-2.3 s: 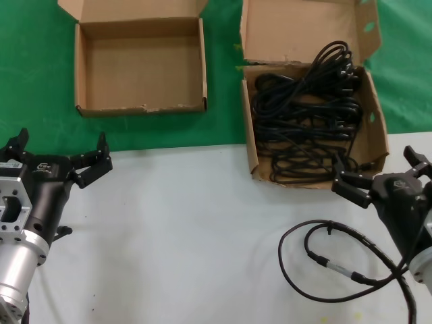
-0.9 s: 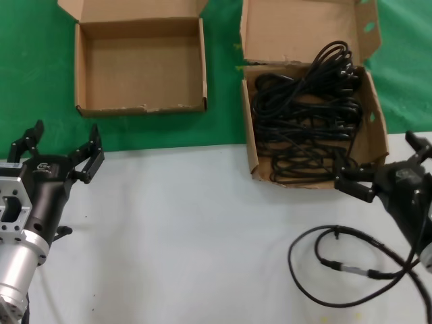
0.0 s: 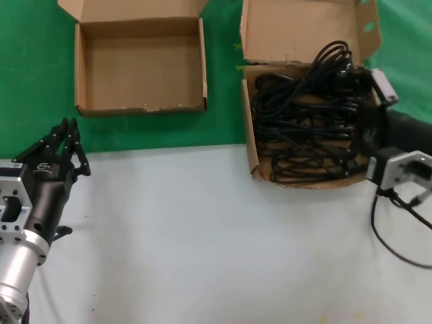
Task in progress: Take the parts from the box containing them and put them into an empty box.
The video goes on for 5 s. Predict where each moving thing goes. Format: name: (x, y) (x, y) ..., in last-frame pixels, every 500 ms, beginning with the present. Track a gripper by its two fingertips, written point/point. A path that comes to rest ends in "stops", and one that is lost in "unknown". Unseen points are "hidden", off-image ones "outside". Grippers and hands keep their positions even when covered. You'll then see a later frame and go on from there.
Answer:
robot's right gripper: (327, 146)/(339, 77) (314, 134)/(303, 72) (307, 130)/(291, 77) (303, 120)/(291, 85) (303, 109)/(298, 94) (296, 85)/(294, 79) (300, 96)/(298, 89) (298, 109)/(291, 91) (293, 110)/(282, 84) (288, 107)/(281, 90) (288, 103)/(286, 97)

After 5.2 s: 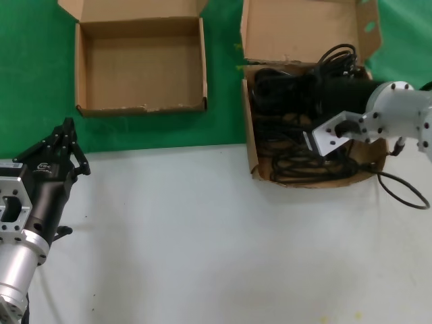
bundled black power cord: (308, 78) (289, 23) (197, 5) (160, 47) (125, 97) stops
robot's left gripper: (67, 119)/(72, 119) (67, 119)/(72, 119) (67, 119)/(72, 119) (67, 119)/(72, 119) (67, 119)/(72, 119) (67, 119)/(72, 119) (67, 119)/(72, 119) (67, 119)/(72, 119) (66, 120)/(71, 120) (61, 121)/(72, 122) (48, 124)/(81, 125)
robot's right gripper: (289, 96)/(287, 91) (266, 42)/(265, 36) (183, 22)/(181, 16) (142, 49)/(140, 42) (151, 55)/(144, 40) (189, 27)/outside (230, 32)/outside (241, 43)/outside (244, 52)/outside (255, 73)/(308, 2) (272, 93)/(336, 38)

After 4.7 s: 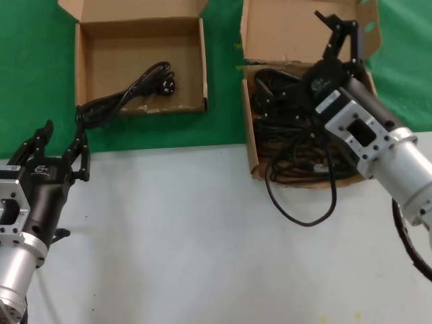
robot's left gripper: (57, 122)/(75, 123) (40, 126)/(86, 128) (27, 132)/(92, 133) (20, 136)/(95, 137) stops
robot's right gripper: (261, 81)/(319, 16) (280, 102)/(347, 53) (304, 124)/(375, 93) (331, 150)/(401, 136) (334, 153)/(404, 142) stops

